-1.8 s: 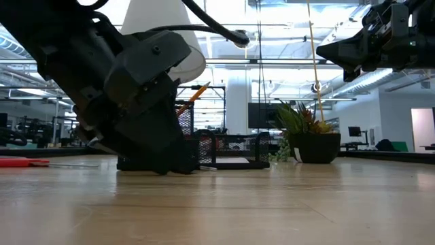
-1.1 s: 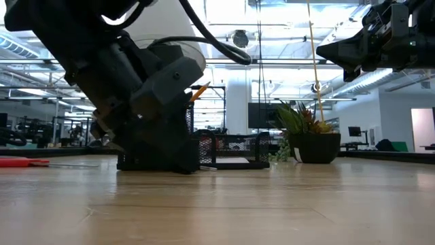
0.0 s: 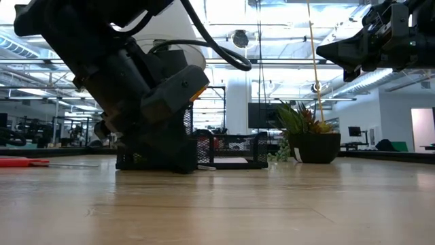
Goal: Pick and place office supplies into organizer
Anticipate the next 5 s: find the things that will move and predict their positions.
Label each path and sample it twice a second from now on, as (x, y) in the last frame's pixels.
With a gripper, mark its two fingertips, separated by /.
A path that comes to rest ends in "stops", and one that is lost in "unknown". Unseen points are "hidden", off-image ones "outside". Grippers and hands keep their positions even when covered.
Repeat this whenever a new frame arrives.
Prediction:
binder clip: (199, 167) (198, 167) (191, 143) (186, 133) (183, 145) (181, 154) (181, 157) stops
robot's left gripper: (179, 170)/(191, 170) (173, 172)/(189, 167) (165, 152)/(180, 143) (169, 120)/(185, 114) (172, 122)/(187, 118) (165, 128)/(179, 127) (157, 132)/(179, 132) (126, 127)/(142, 126) (40, 137)/(55, 135) (56, 53)/(44, 49) (13, 88)/outside

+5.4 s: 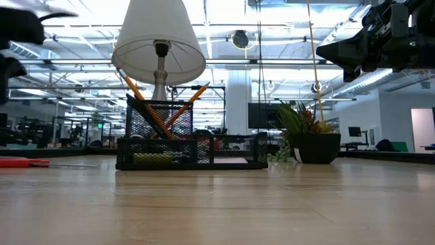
robot's left gripper: (4, 105)/outside (18, 108)/(32, 100) (115, 87)/(125, 76) (176, 56)/(181, 43) (187, 53)/(191, 40) (185, 52)/(183, 42) (187, 67)/(185, 59) (143, 35)/(143, 35) (132, 33)/(133, 29) (133, 44)/(134, 41) (109, 43)/(108, 39)

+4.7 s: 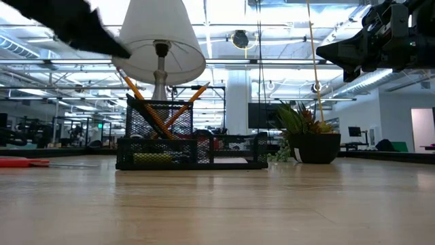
red-handled scissors: (34, 163) (34, 163) (34, 163) (34, 163) (32, 163) (30, 157) (28, 141) (26, 124) (48, 91) (77, 53) (100, 24)
robot's left gripper: (131, 54)/(132, 53) (66, 36)/(61, 30) outside outside outside outside outside outside outside (46, 48)/(45, 48) (61, 31)/(60, 30)
robot's right gripper: (317, 54)/(317, 54) (317, 54)/(317, 54) (317, 54)/(317, 54) (317, 54)/(317, 54) (317, 54)/(317, 54) (317, 54)/(317, 54) (317, 54)/(317, 54) (317, 54)/(317, 54) (317, 54)/(317, 54) (317, 54)/(317, 54) (317, 45)/(317, 45)

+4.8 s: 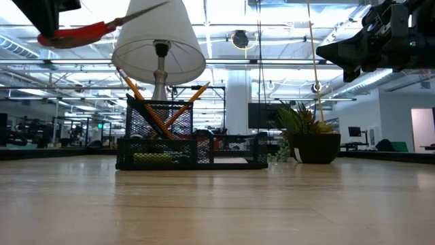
red-handled scissors: (94, 30) (108, 16) (123, 3) hidden hidden hidden hidden hidden hidden (141, 0) (151, 9)
robot's left gripper: (55, 42)/(52, 41) (81, 0)/outside outside outside outside outside outside outside outside outside (111, 2)/outside
robot's right gripper: (317, 54)/(317, 54) (319, 30)/(319, 30) (317, 45)/(317, 45) (294, 9)/(292, 13) outside/(227, 2) outside outside outside outside outside outside

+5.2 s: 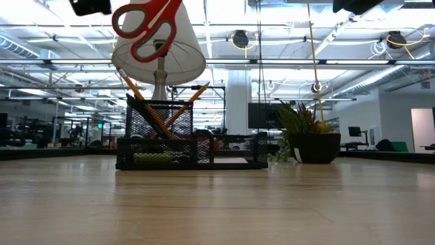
red-handled scissors: (158, 15) (172, 61) (175, 85) (177, 91) (177, 91) (161, 99) (150, 106) (148, 109) stops
robot's left gripper: (112, 15)/outside (85, 27)/(78, 16) (73, 10)/outside (72, 9)/outside (73, 7)/outside outside outside outside outside outside outside
robot's right gripper: outside (193, 1)/(193, 1) (193, 19)/(193, 19) (190, 17)/(190, 18) (177, 10)/(178, 14) (179, 26)/(182, 27) (180, 36)/(182, 38) (181, 46)/(183, 49) (206, 19)/(206, 27) outside/(221, 6) (222, 2)/(220, 11)

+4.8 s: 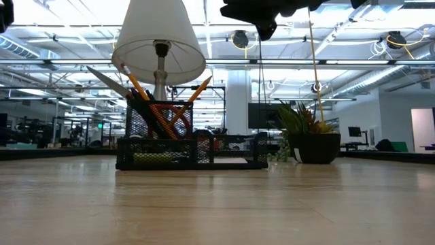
red-handled scissors: (148, 109) (148, 109) (148, 109) (148, 109) (148, 109) (148, 109) (148, 109) (149, 109) (151, 102) (153, 92) (158, 72)
robot's left gripper: outside outside outside outside (96, 49)/(93, 43) (95, 71)/(88, 65) (102, 86)/(96, 86) (107, 77)/(102, 76) (104, 77)/(104, 77) (113, 47)/(113, 47) (121, 25)/(121, 25)
robot's right gripper: outside/(221, 9) (226, 7)/(224, 16) outside/(231, 7) outside/(231, 5) outside/(231, 5) outside/(231, 5) outside/(231, 5) outside/(231, 6) outside/(231, 7) outside/(231, 7) (234, 2)/(231, 11)

